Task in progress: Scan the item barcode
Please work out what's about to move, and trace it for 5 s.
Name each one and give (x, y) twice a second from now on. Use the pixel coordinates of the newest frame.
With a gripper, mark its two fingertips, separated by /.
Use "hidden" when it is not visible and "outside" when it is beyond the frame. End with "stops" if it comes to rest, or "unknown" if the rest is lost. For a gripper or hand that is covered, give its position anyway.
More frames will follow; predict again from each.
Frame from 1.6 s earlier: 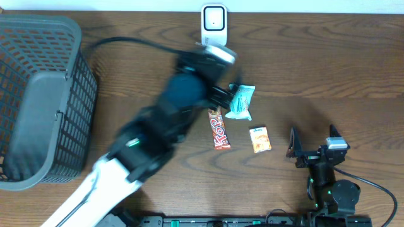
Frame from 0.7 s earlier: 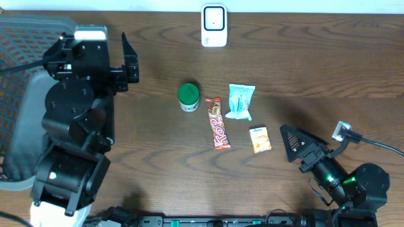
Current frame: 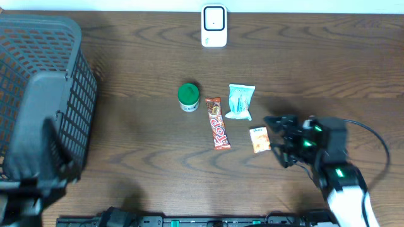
small orange packet: (260, 139) (260, 139) (260, 139) (260, 137) (259, 133) (259, 131) (256, 138) (253, 146) (248, 133) (241, 92) (233, 50)
robot's left gripper: outside/(48, 117) outside/(32, 139) outside/(30, 140) outside/(30, 140) outside/(28, 140) outside/(28, 140) outside/(3, 218) outside/(28, 220) (17, 177)/(84, 175) (79, 127)/(127, 131) (106, 120)/(145, 124)
robot's right gripper: (264, 119)/(269, 144) (248, 122)/(260, 150) (257, 126)/(264, 154) (252, 130)/(264, 147) (251, 131)/(266, 138) (250, 127)/(266, 132) (251, 134)/(267, 138) (246, 137)/(260, 141) (239, 144)/(254, 148) (235, 86)/(249, 86) (228, 28)/(241, 27)

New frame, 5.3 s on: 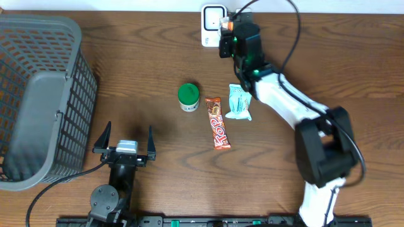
small orange packet: (229, 25) hidden hidden hidden hidden (399, 134) stops
robot's left gripper: (111, 122)/(148, 126) (112, 123)/(149, 127) (113, 123)/(150, 128) (115, 123)/(151, 129) (119, 123)/(155, 130) (122, 125)/(156, 133) (114, 124)/(150, 129) (107, 128)/(143, 129) (101, 129)/(137, 128) (81, 135)/(117, 128) (91, 133)/(126, 126)
robot's right gripper: (223, 28)/(234, 27) (210, 5)/(222, 4) (215, 20)/(224, 19) (292, 42)/(304, 42) (389, 91)/(398, 97) (393, 103)/outside (370, 64)/(396, 87) (306, 50)/(336, 65) (255, 49)/(288, 58) (245, 51)/(278, 61) (239, 53)/(270, 62)

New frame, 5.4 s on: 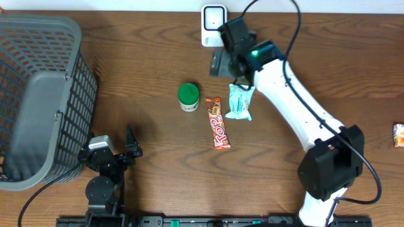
white jar with green lid: (189, 97) (189, 97) (189, 97) (190, 99) (195, 104) (199, 108) (199, 107) (194, 108) hidden hidden hidden
robot's right gripper: (217, 68)/(247, 74) (188, 89)/(219, 88) (178, 86)/(207, 86) (176, 101)/(204, 102) (179, 102)/(199, 105) (189, 112)/(207, 112) (187, 114)/(205, 113) (181, 112)/(199, 111) (182, 44)/(201, 40) (201, 3)/(220, 1) outside

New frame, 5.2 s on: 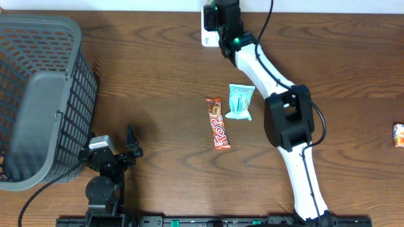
white jar with green lid: hidden hidden hidden (387, 76) (395, 105) (393, 111) stops
robot's right gripper: (209, 6)/(227, 4) (217, 28)/(234, 25) (301, 29)/(323, 32) (367, 63)/(385, 74) (396, 101)/outside (385, 101)/(399, 127) (390, 46)/outside (250, 79)/(280, 87) (221, 97)/(245, 101) (225, 96)/(245, 100) (240, 100)/(243, 100)

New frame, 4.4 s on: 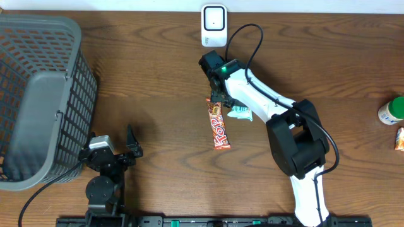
light teal wipes pouch: (241, 103) (241, 103) (235, 103) (235, 111) (234, 119) (233, 122) (231, 123) (229, 90) (225, 48) (225, 27) (229, 18)
robot's right gripper: (223, 96)/(246, 100) (239, 99)/(243, 100) (229, 100)/(231, 100) (227, 97)/(228, 96) (228, 118)/(229, 118) (224, 118)/(223, 116) (224, 120)/(224, 120) (225, 88)/(226, 87) (230, 40)/(232, 39) (228, 20)/(231, 19) (223, 20)/(225, 18)

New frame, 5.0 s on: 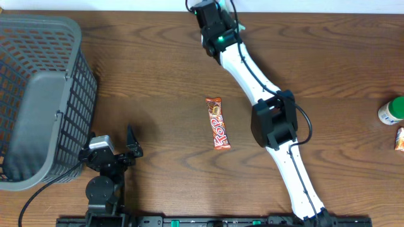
light teal wipes pouch: (229, 18) (243, 23) (290, 29) (377, 62) (377, 85) stops
robot's right gripper: (223, 20)/(225, 18) (233, 23)/(234, 21) (290, 16)/(292, 14) (377, 58)/(380, 59) (373, 79)/(392, 85) (379, 72)/(379, 72) (388, 78)/(388, 78) (379, 91)/(379, 91) (340, 35)/(370, 47) (222, 85)/(249, 84) (198, 120)/(218, 112)

